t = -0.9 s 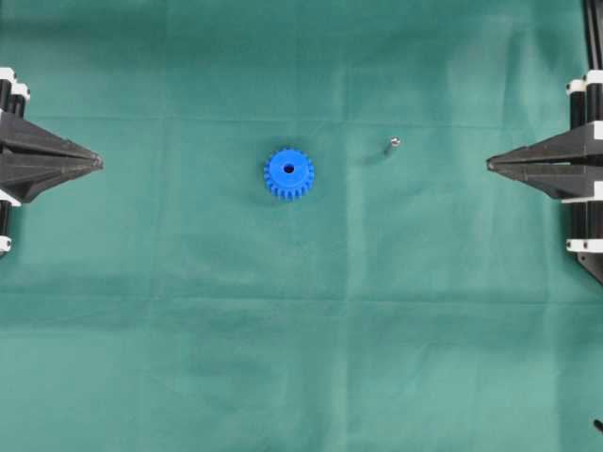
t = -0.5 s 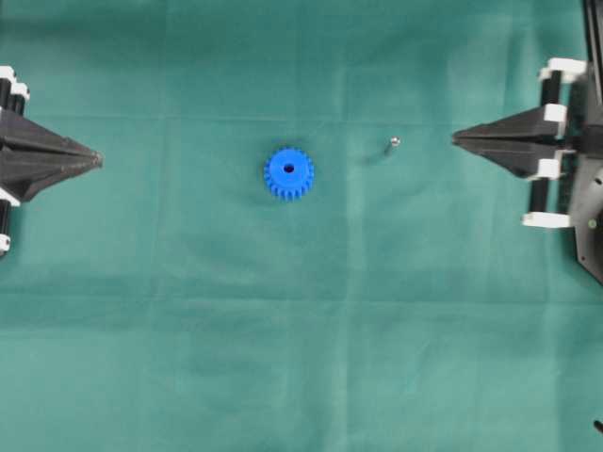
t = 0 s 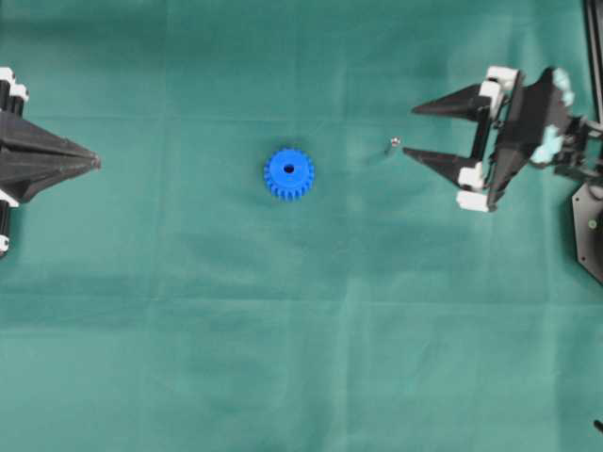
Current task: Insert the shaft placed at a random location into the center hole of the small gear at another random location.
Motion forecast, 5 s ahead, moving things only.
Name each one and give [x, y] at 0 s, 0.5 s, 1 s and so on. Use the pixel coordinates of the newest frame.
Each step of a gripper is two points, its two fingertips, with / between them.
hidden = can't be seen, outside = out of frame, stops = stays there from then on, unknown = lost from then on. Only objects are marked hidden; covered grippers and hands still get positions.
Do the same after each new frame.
small metal shaft: [392, 146] [392, 146] [392, 146] [392, 146] [391, 134] [359, 143] [297, 149] [283, 155] stops
robot's right gripper: [405, 147]/[420, 98] [387, 150]/[401, 112] [384, 143]/[392, 123] [385, 141]/[391, 127] [384, 128]/[389, 113] [351, 138]/[356, 122] [278, 143]/[282, 127] [272, 150]/[276, 134] [273, 155]/[277, 139] [274, 144]/[278, 128] [275, 150]/[279, 133]

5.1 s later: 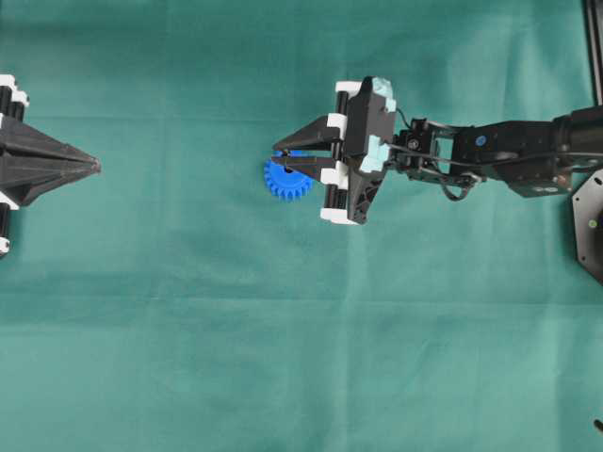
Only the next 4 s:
small metal shaft: [285, 156] [286, 163] [287, 166] stops
robot's right gripper: [275, 153]/[278, 137] [276, 159]/[280, 144] [277, 162]/[281, 146] [280, 164]/[284, 150] [279, 170]/[286, 144] [274, 177]/[287, 128] [274, 176]/[286, 124] [328, 185]/[338, 132] [390, 188]/[398, 133]

